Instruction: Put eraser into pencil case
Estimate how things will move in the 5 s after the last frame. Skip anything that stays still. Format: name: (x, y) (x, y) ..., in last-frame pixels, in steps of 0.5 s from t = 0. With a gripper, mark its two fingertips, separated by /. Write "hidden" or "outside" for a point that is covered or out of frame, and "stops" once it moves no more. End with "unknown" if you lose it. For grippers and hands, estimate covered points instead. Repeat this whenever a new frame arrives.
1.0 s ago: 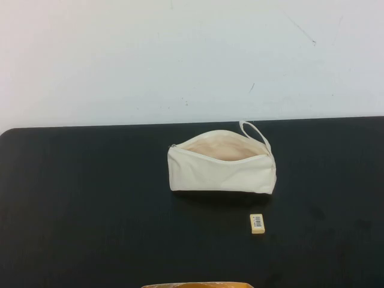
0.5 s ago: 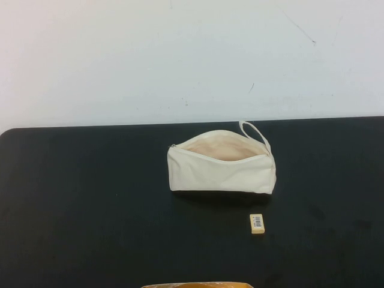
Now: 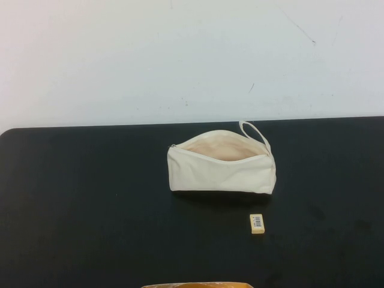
small yellow eraser: (257, 224) (257, 224) (257, 224) (257, 224) (257, 224) (257, 224) (257, 224) (257, 226) (255, 235) (217, 175) hidden
robot's right gripper: outside outside outside outside outside (317, 209)/(338, 202) (248, 214)/(268, 205) (243, 227)/(262, 217) (248, 234)/(257, 228) (210, 176)/(218, 168) (210, 148)/(219, 139)

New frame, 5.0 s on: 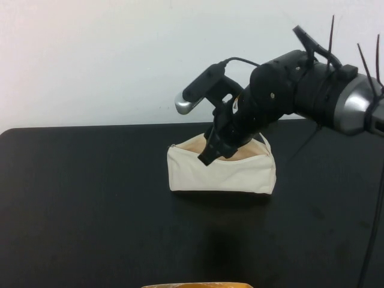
robot's right gripper: (210, 148)/(219, 139) (242, 118)/(249, 111) (294, 90)/(294, 90) (302, 105)/(302, 105) (378, 151)/(378, 151) outside outside outside outside stops

